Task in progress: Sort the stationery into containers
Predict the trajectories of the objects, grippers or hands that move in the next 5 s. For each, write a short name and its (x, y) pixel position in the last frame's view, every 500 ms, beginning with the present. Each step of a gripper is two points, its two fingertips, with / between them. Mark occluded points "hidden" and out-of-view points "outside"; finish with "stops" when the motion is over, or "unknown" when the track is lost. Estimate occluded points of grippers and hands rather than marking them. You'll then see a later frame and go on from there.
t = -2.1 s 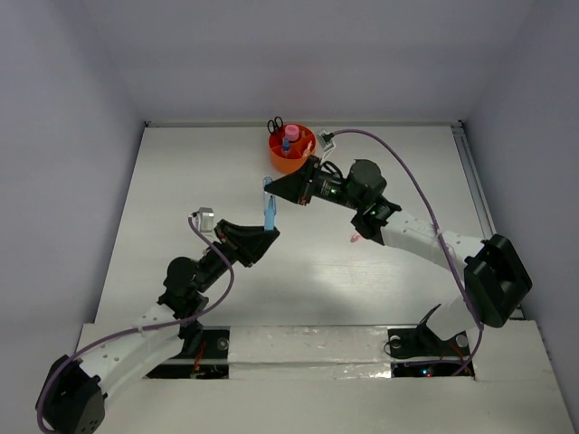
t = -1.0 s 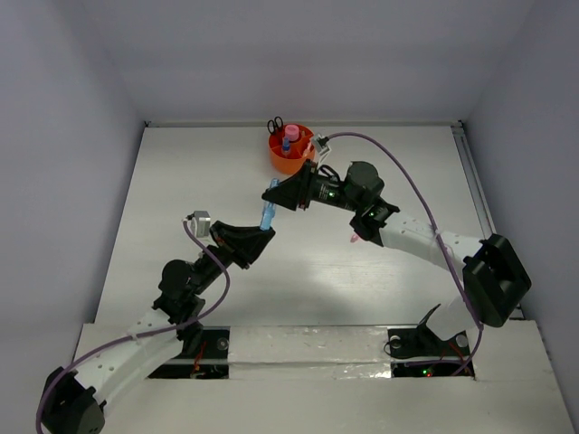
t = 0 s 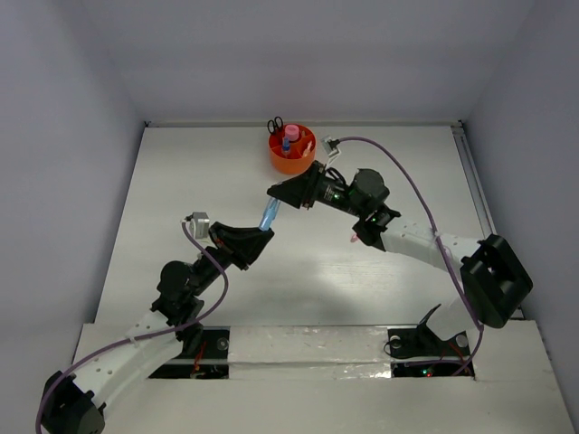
blue highlighter: (269, 214) (269, 214) (270, 212) (274, 208) (286, 205) (296, 190) (302, 168) (308, 145) stops
clear blue cap: (275, 200) (275, 200) (275, 201) (278, 198) (288, 196) (298, 183) (304, 162) (310, 141) (310, 140) (309, 142) (308, 145)
robot's left gripper: (270, 227)/(272, 229) (270, 227)/(272, 229) (272, 226)/(273, 227) (276, 217)/(277, 219) (290, 215)/(292, 216) (286, 205)/(296, 211) (251, 220)/(273, 231) (252, 225)/(275, 236) (252, 225)/(276, 236) (253, 225)/(277, 236) (257, 227)/(280, 239)
robot's right gripper: (267, 188)/(270, 186) (272, 187)/(273, 186) (271, 189)/(272, 188) (272, 189)/(272, 188) (280, 188)/(281, 187) (282, 197)/(284, 195) (305, 142)/(308, 142) (309, 126)/(312, 126) (311, 120)/(315, 121) (309, 115)/(325, 119) (357, 201)/(369, 204)

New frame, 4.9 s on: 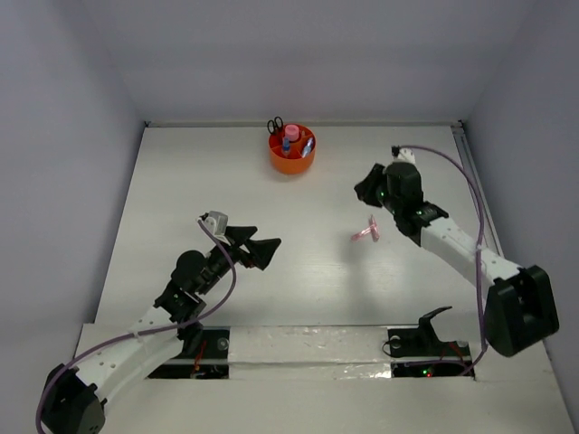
pink highlighter: (374, 229) (374, 229) (374, 229) (374, 229) (375, 228) (386, 237) (400, 256) (402, 256) (402, 254) (400, 252) (390, 244)
clear pink cap: (361, 234) (361, 234) (361, 234) (361, 234) (363, 232) (377, 234) (403, 245) (417, 254) (415, 254) (406, 246) (386, 241)
robot's left gripper: (256, 227)/(279, 238) (258, 228)/(280, 240) (259, 230)/(282, 241) (259, 231)/(281, 241) (259, 231)/(282, 241) (258, 231)/(281, 241) (261, 233)/(283, 243) (265, 236)/(287, 246) stops
robot's right gripper: (355, 186)/(361, 188) (366, 211)/(382, 212) (355, 234)/(374, 223) (356, 237)/(368, 220) (354, 241)/(365, 224) (363, 231)/(366, 226) (358, 226)/(362, 221) (394, 208)/(416, 209) (396, 242)/(423, 257) (388, 241)/(410, 254) (352, 229)/(373, 231)

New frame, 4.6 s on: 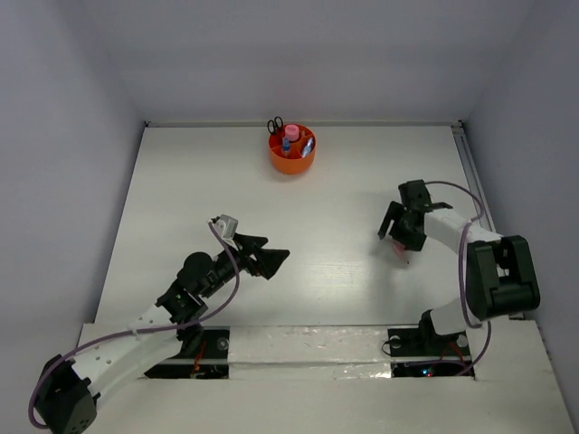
pink highlighter: (400, 251) (387, 242) (379, 235) (380, 237) (379, 238) (378, 238) (376, 240) (370, 242) (350, 241) (330, 239) (323, 238)
clear pink cap: (404, 244) (380, 240) (365, 238) (366, 238) (368, 235) (367, 233) (365, 232) (365, 232) (346, 230) (327, 228) (321, 227)
robot's left gripper: (267, 238)/(288, 250) (266, 235)/(288, 246) (266, 237)/(289, 247) (265, 234)/(289, 244) (265, 234)/(289, 244) (267, 236)/(291, 246) (267, 236)/(291, 246) (268, 236)/(292, 246) (274, 224)/(297, 234) (290, 214)/(307, 217) (303, 219)/(314, 222)
robot's right gripper: (379, 237)/(401, 247) (352, 229)/(373, 230) (349, 229)/(375, 223) (358, 245)/(380, 231) (359, 240)/(375, 228) (356, 233)/(371, 220) (355, 228)/(362, 222) (354, 218)/(358, 216) (326, 191)/(329, 189) (315, 213)/(317, 211) (315, 213)/(316, 210)

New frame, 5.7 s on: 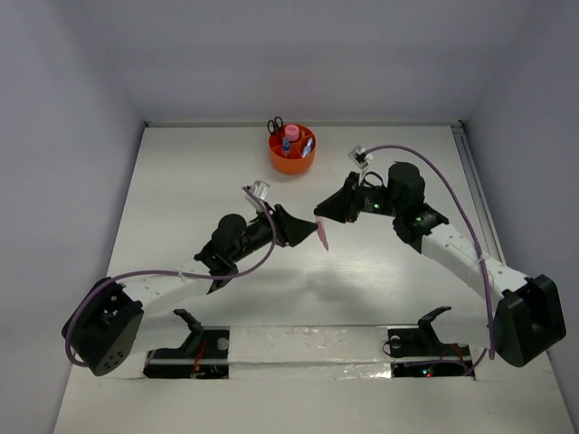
pink highlighter: (323, 237) (324, 235) (327, 225) (327, 212) (323, 206) (322, 204) (322, 204) (321, 200) (320, 198) (317, 200) (314, 197)
clear pink cap: (320, 226) (321, 224) (326, 211) (327, 197) (325, 190) (325, 187) (325, 187) (324, 187) (322, 189) (318, 195) (315, 192)
robot's left gripper: (306, 221)/(316, 223) (305, 218)/(315, 220) (303, 222)/(313, 225) (295, 233)/(305, 235) (294, 216)/(307, 223) (303, 209)/(319, 218) (315, 206)/(326, 212) (320, 209)/(322, 210) (320, 205)/(323, 207) (316, 205)/(320, 207) (313, 209)/(316, 211)
robot's right gripper: (313, 211)/(315, 208) (315, 209)/(317, 206) (319, 202)/(321, 199) (322, 183)/(324, 179) (321, 175)/(324, 174) (322, 171)/(325, 170) (323, 171)/(326, 170) (322, 171)/(325, 171) (319, 177)/(322, 176) (314, 185)/(318, 184) (313, 195)/(317, 194)

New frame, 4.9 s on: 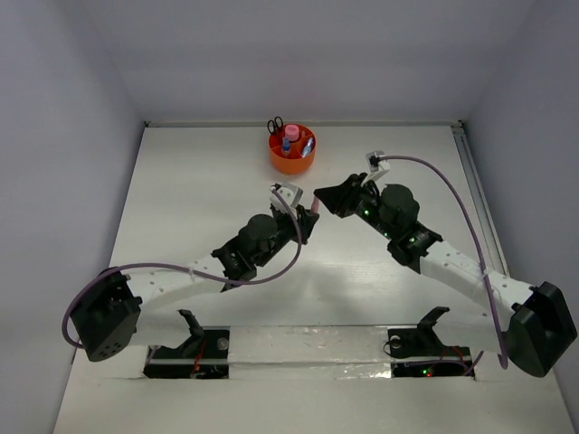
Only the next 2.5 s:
pink highlighter: (315, 205) (310, 174) (306, 142) (305, 146) stops
clear pink cap: (316, 201) (311, 168) (308, 136) (305, 139) stops
robot's left gripper: (313, 209)/(316, 210) (310, 205)/(317, 209) (263, 207)/(287, 214) (245, 217)/(272, 221) (244, 217)/(272, 221) (239, 217)/(269, 219)
robot's right gripper: (314, 194)/(317, 193) (312, 193)/(315, 193) (309, 121)/(313, 122) (304, 126)/(309, 126) (304, 131)/(309, 130) (299, 133)/(315, 133)

